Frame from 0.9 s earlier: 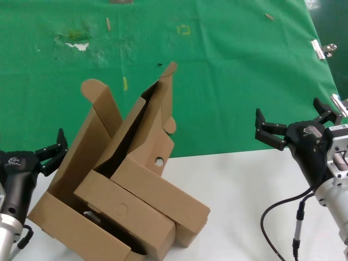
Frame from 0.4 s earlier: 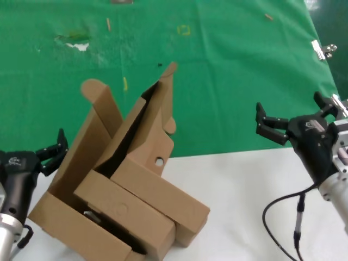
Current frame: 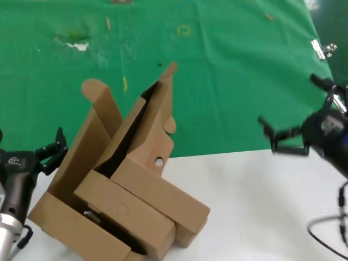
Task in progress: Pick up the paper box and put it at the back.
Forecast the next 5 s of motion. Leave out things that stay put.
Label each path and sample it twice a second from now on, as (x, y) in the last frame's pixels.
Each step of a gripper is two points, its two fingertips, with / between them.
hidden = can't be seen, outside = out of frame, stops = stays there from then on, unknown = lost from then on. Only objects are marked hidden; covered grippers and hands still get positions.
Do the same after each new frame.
brown cardboard box with open lid: (159, 169) (159, 169) (159, 169) (161, 166) (162, 164) (197, 143) (239, 117) (282, 91) (249, 88) (215, 85) (232, 83)
robot's left gripper: outside/(58, 132) (7, 129)/(51, 128) (18, 126)/(42, 126) (27, 125)/(34, 124) stops
robot's right gripper: (258, 122)/(308, 81) (225, 230)/(234, 169) (209, 258)/(212, 197) (198, 257)/(199, 207) (195, 245)/(196, 220) (198, 237)/(199, 226) (241, 150)/(242, 147) (265, 171)/(265, 168) (267, 146)/(267, 143) (218, 146)/(218, 143) (221, 145)/(221, 143)

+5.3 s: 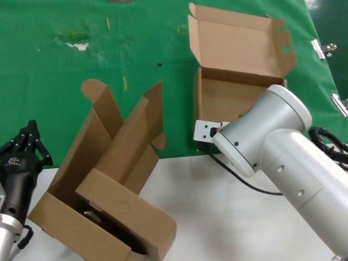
brown cardboard box with open lid: (241, 82) (240, 95) stops
robot's left gripper: (29, 124)/(33, 124) (29, 124)/(33, 124) (29, 124)/(33, 124) (29, 124)/(33, 124) (29, 124)/(33, 124) (29, 124)/(33, 124) (29, 124)/(33, 124) (22, 125)/(39, 125) (14, 127)/(46, 126) outside/(57, 131) outside/(59, 132)
robot's right gripper: (234, 144)/(235, 141) (240, 147)/(240, 138) (261, 143)/(261, 119) (263, 162)/(270, 122) (283, 62)/(332, 11) (276, 54)/(332, 3) (247, 62)/(302, 14) (237, 68)/(294, 28) (247, 71)/(291, 51) (264, 94)/(304, 85) (265, 107)/(316, 98)

